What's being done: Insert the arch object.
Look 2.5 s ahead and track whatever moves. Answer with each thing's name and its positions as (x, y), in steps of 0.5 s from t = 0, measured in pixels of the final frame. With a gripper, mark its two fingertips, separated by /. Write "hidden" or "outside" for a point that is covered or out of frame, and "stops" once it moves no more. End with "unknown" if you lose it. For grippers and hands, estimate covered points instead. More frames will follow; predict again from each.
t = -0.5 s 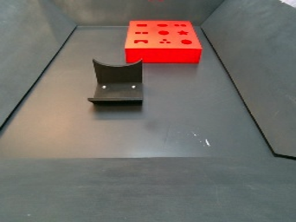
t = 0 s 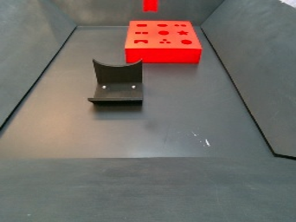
red arch peg: (150, 6) (142, 12) (140, 15) (138, 20) (143, 22) (143, 25)
robot gripper: outside outside outside outside (135, 3)/(152, 3) (135, 13)/(151, 13)

